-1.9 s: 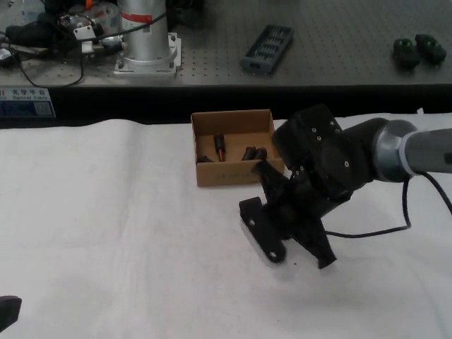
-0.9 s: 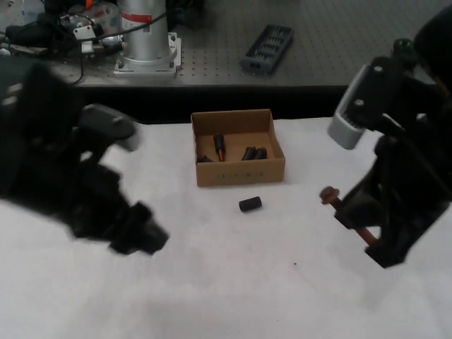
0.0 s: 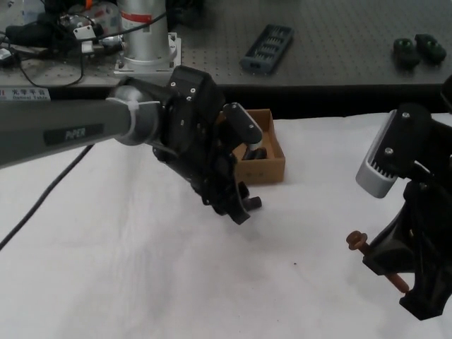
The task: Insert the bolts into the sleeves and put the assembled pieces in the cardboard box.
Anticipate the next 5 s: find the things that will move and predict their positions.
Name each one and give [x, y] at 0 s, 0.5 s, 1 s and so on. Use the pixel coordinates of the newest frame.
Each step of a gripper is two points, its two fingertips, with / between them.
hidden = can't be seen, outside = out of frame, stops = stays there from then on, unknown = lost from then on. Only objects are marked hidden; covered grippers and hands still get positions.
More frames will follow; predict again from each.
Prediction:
copper-colored bolt: [378, 262] [378, 263] [381, 259] [382, 264] [383, 269] [336, 216] [263, 112] [258, 93] [269, 85] [256, 88] [255, 86]
black cylindrical sleeve: [250, 204] [250, 204] [250, 204] [242, 204] [233, 205] [227, 253] [253, 199] [256, 150] [250, 137] [247, 138] [246, 140]
robot's left gripper: [240, 186]/[252, 205] [256, 185]/[266, 206] [257, 197]/[266, 217] [262, 205]/[267, 214] [242, 211]/[247, 219] [220, 260]/[227, 268] [249, 202]/[257, 207] [254, 155]/[262, 157] [246, 141]/[255, 142] stops
robot's right gripper: [375, 263]/[377, 259] [375, 264]/[377, 259] [379, 259]/[381, 255] [380, 271]/[382, 267] [380, 270]/[382, 266] [333, 210]/[336, 207] [260, 86]/[263, 88] [261, 81]/[264, 83] [269, 74]/[271, 76] [254, 76]/[257, 78] [260, 74]/[262, 76]

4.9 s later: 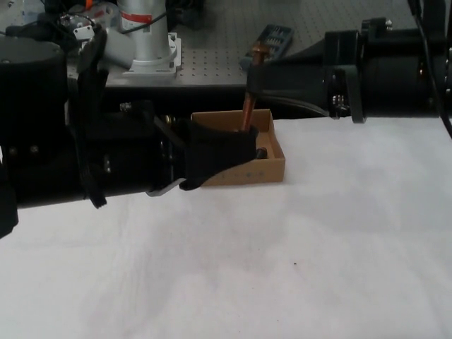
copper-colored bolt: [253, 88] [265, 82] [266, 81] [267, 78] [265, 73] [261, 74] [257, 80] [258, 80] hidden hidden [238, 105]
black cylindrical sleeve: [246, 138] [244, 147] [247, 137] [250, 130] [248, 116] [246, 104] [248, 100] [249, 100] hidden hidden [237, 105]
robot's left gripper: [242, 141]/[251, 143] [240, 155]/[249, 157] [242, 139]/[251, 141] [243, 133]/[252, 135] [241, 112]/[251, 113] [236, 103]/[246, 104] [246, 103]/[255, 105] [247, 100]/[256, 106] [245, 98]/[254, 103] [216, 92]/[225, 94] [250, 104]/[257, 106]
robot's right gripper: [254, 77]/[256, 79] [268, 71]/[270, 72] [268, 71]/[270, 72] [266, 70]/[268, 72] [265, 69]/[266, 71] [266, 66]/[268, 68] [260, 76]/[262, 78] [255, 71]/[267, 90] [264, 102]/[276, 117] [359, 165]/[366, 167] [376, 173]/[378, 173]

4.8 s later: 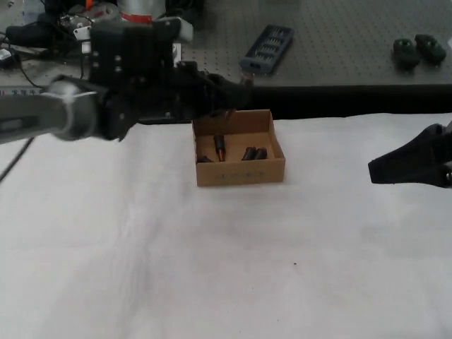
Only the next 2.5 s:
copper-colored bolt: [238, 97] [237, 117] [236, 137] [234, 153] stops
black cylindrical sleeve: [237, 98] [237, 115] [238, 131] [238, 144] stops
robot's left gripper: [244, 88]/[252, 90] [245, 120]/[253, 121] [240, 124]/[247, 123] [210, 110]/[211, 110] [140, 207]/[140, 207] outside
robot's right gripper: [376, 173]/[377, 173] [376, 173]/[378, 173] [378, 178]/[379, 178] outside outside outside

